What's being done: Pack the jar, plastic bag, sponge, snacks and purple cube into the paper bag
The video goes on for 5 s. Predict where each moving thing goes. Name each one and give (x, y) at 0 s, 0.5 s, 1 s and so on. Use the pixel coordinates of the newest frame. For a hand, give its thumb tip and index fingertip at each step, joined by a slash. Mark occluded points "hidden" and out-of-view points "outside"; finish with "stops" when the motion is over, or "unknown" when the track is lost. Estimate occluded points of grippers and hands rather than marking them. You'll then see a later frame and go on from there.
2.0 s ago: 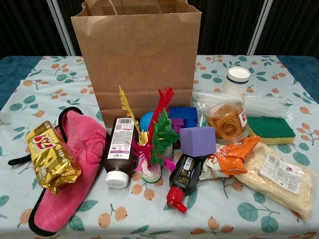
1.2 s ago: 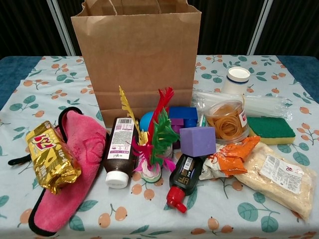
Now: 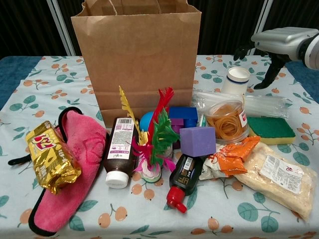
white paper cup: (235, 86) (235, 86) (235, 86) (242, 51) hidden hidden hidden hidden hidden hidden hidden
five-fingered robot hand: (254, 88)/(234, 59) (244, 92)/(225, 65) (241, 89)/(228, 71) (250, 53)/(245, 27) outside outside outside outside (280, 75)/(263, 41) (251, 106)/(235, 74) (245, 116)/(230, 93)

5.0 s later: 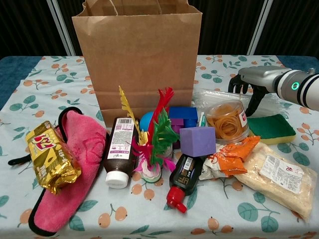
clear plastic bag of straws: (240, 104) (252, 59) hidden hidden hidden (159, 5) hidden hidden hidden hidden hidden
green and yellow sponge: (270, 129) (275, 112) (274, 115) stops
five-fingered robot hand: (245, 116)/(230, 93) (251, 72)/(247, 47) outside outside outside outside outside outside (266, 75)/(255, 24) (260, 113)/(240, 67) (239, 119)/(222, 71)

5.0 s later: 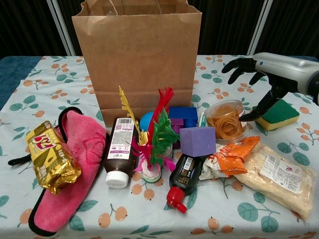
clear jar of rubber bands: (227, 122) (224, 121) (223, 121) (229, 110) (240, 92) hidden hidden (137, 4) hidden hidden hidden
five-fingered robot hand: (239, 119)/(222, 71) (226, 127)/(211, 84) (221, 134)/(207, 92) (224, 122)/(213, 89) (235, 103)/(223, 69) outside outside outside outside outside (293, 87)/(266, 45)

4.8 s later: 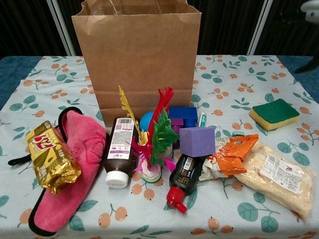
green and yellow sponge: (274, 115) (274, 115) (274, 115) (276, 115) (281, 79) hidden hidden hidden hidden hidden hidden
five-fingered robot hand: (295, 72)/(269, 26) (289, 109)/(262, 73) (282, 127)/(255, 95) (281, 128)/(261, 102) (285, 94)/(267, 67) outside outside outside outside outside (298, 146)/(271, 81)

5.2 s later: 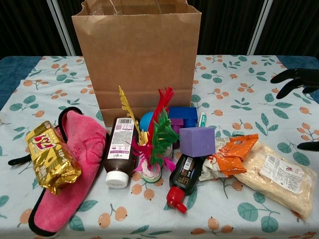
orange and white snack bag: (227, 157) (227, 157) (227, 157) (227, 157) (228, 156) (230, 152) (269, 72) hidden hidden hidden hidden
purple cube: (198, 141) (198, 141) (198, 141) (198, 141) (198, 139) (198, 134) (215, 145) (219, 152) (221, 154) stops
five-fingered robot hand: (298, 146)/(271, 81) (281, 176)/(260, 110) (275, 176)/(255, 114) (258, 173)/(238, 133) (245, 164)/(227, 134) (247, 158)/(233, 140) (296, 81)/(277, 54) outside outside outside (259, 96)/(251, 50)

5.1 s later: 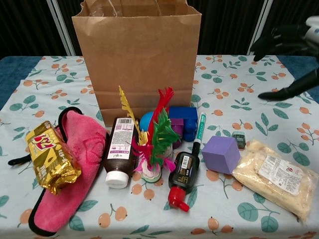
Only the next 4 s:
purple cube: (221, 154) (221, 154) (221, 154) (221, 154) (220, 150) (221, 122) hidden (148, 2) hidden
five-fingered robot hand: (259, 96)/(251, 50) (235, 147)/(224, 98) (225, 164)/(214, 117) (221, 172)/(211, 125) (218, 163)/(210, 126) (222, 130)/(216, 104) outside outside outside

